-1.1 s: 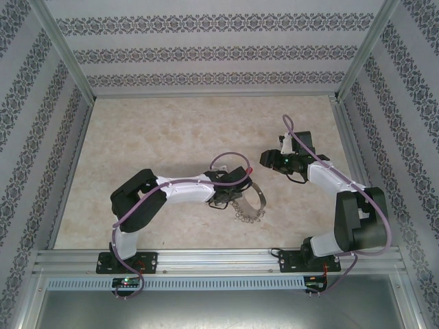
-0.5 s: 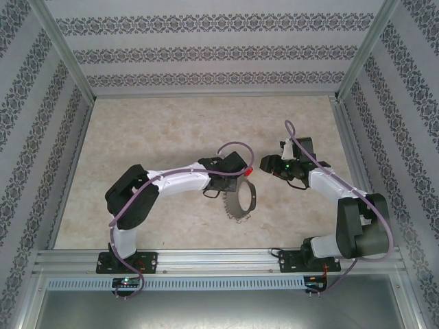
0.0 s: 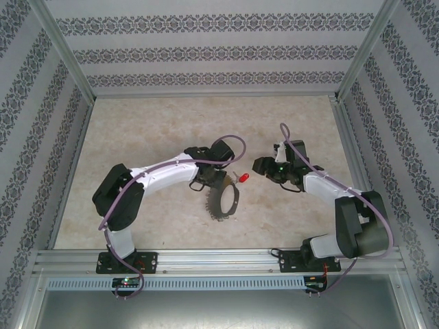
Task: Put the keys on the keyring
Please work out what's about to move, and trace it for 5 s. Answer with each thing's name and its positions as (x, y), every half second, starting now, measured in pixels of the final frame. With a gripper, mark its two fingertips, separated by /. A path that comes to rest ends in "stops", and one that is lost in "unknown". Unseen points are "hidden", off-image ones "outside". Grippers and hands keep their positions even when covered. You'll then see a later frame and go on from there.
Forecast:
metal oval keyring plate with small rings: (223, 197) (216, 194) (209, 192) (204, 192) (202, 191) (201, 189) (201, 188) (199, 185) stops
key with red tag: (242, 178) (239, 179) (235, 180) (229, 180) (226, 178) (225, 175) (224, 172) stops
robot's left gripper: (213, 181)/(213, 181) (208, 176)/(208, 176) (201, 173)/(201, 173) (182, 166)/(195, 173) (179, 169)/(198, 171) (195, 187)/(211, 182) (195, 186)/(212, 183) (189, 175)/(206, 173) (186, 166)/(204, 166) (174, 142)/(198, 144) (132, 134)/(161, 136)
robot's right gripper: (253, 167)/(261, 172) (241, 169)/(248, 177) (234, 173)/(241, 182) (233, 172)/(240, 181) (226, 175)/(233, 184) (220, 172)/(227, 181) (222, 164)/(228, 173) (224, 160)/(229, 169) (222, 159)/(227, 169) (223, 164)/(229, 174) (248, 141)/(256, 154)

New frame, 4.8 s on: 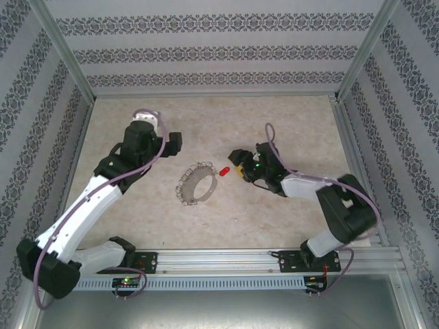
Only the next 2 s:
robot's left gripper: (148, 134)/(176, 135) (117, 142)/(145, 141) (127, 160)/(152, 160) (129, 155)/(153, 155) (130, 153)/(154, 154)
robot's right gripper: (229, 157)/(236, 168) (288, 124)/(307, 137) (304, 147)/(329, 154) (285, 155)/(308, 157) (285, 149)/(309, 150)

